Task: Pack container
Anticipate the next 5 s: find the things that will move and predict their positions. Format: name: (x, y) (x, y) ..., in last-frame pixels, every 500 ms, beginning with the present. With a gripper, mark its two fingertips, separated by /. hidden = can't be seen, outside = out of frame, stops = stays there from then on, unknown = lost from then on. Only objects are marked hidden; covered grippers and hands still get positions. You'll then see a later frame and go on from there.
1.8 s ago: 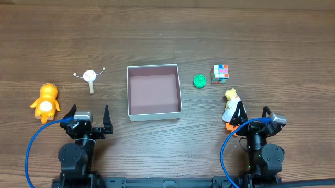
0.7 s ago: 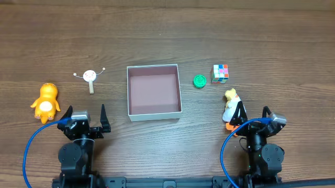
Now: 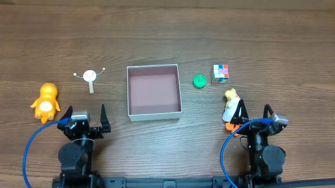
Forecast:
multicolored puzzle cube: (220, 74) (220, 74) (220, 74) (220, 74) (220, 74) (220, 74) (221, 72) (222, 71) (189, 70) (168, 76) (167, 81)
robot's right gripper: (241, 101)/(265, 106) (235, 100)/(261, 99) (225, 55)/(251, 58) (211, 68)/(235, 67) (211, 71)/(234, 72) (212, 72)/(233, 73) (212, 75)/(231, 76) (215, 75)/(228, 75) (188, 64)/(202, 65) (159, 78)/(173, 77) (161, 81)/(175, 79)

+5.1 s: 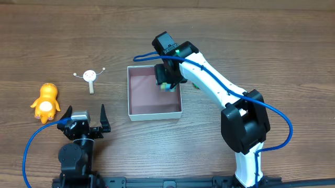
white plush duck: hidden (233, 111) (233, 111) (232, 110) (231, 108) (230, 108) (230, 104) (222, 92) (183, 93) (161, 96) (163, 100)
robot's right gripper: (160, 80)/(175, 79) (158, 59)/(180, 56) (209, 70)/(235, 71) (223, 102)/(250, 107) (218, 111)/(242, 114) (220, 106)/(243, 107) (222, 108)/(239, 109) (221, 86)/(236, 87) (160, 99)/(172, 87) (157, 102)/(166, 86) (156, 104)/(166, 87)

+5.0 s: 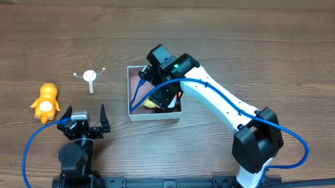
green round toy: hidden hidden hidden (199, 81) (199, 81) (199, 81) (199, 81) (199, 81) (201, 79) (201, 72) (202, 64)
robot's right gripper: (156, 104)/(166, 87) (162, 92)/(163, 90) (168, 94)/(169, 92) (167, 61)/(172, 57) (198, 62)/(216, 59) (191, 72)/(210, 71) (192, 84)/(210, 83) (193, 86)/(211, 85) (195, 83)/(208, 83) (195, 83)/(207, 82) (195, 64)/(207, 63)

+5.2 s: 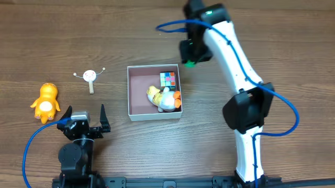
green round toy: (190, 61) (163, 72) (154, 77) stops
robot's left gripper: (73, 107)/(102, 105) (73, 107)/(102, 105) (73, 107)/(102, 105) (73, 107)/(102, 105) (73, 107)/(102, 105) (73, 107)/(102, 105) (73, 107)/(102, 105) (70, 107)/(100, 104) (63, 102)/(94, 99) (32, 101)/(68, 90) (47, 97)/(79, 88)
robot's right gripper: (186, 62)/(198, 60) (149, 76)/(160, 70) (147, 78)/(159, 72) (148, 79)/(161, 72) (152, 58)/(167, 50) (238, 21)/(267, 25) (259, 37)/(285, 45) (262, 35)/(288, 43) stops

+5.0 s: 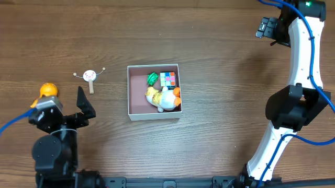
orange rubber animal toy: (46, 103) hidden hidden hidden hidden hidden (46, 103) (47, 103) (47, 102) (49, 103) (52, 96)
robot's left gripper: (47, 96)/(80, 87) (51, 87)/(86, 84) (59, 64)/(93, 65) (68, 70)/(98, 72) (72, 77)/(101, 78) (37, 99)/(65, 91) (40, 100)/(66, 95) (33, 102)/(61, 98) (38, 106)/(64, 102) (43, 108)/(64, 104) (50, 108)/(57, 106)

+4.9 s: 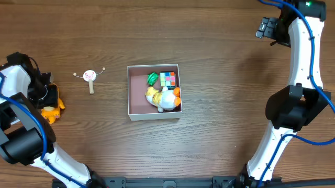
orange rubber animal toy: (51, 103) (54, 67) (127, 54) (143, 79) (145, 84) (144, 85) (144, 86) (142, 89) (141, 92) stops
robot's left gripper: (49, 107)/(57, 106) (52, 73)/(59, 72) (120, 58)/(127, 58) (146, 80)/(153, 79) (133, 88)/(143, 86) (133, 90)/(144, 88) (139, 88)/(149, 87) (136, 92)/(149, 91) (135, 90)/(149, 89) (127, 89)/(153, 86) (83, 81)/(110, 72)

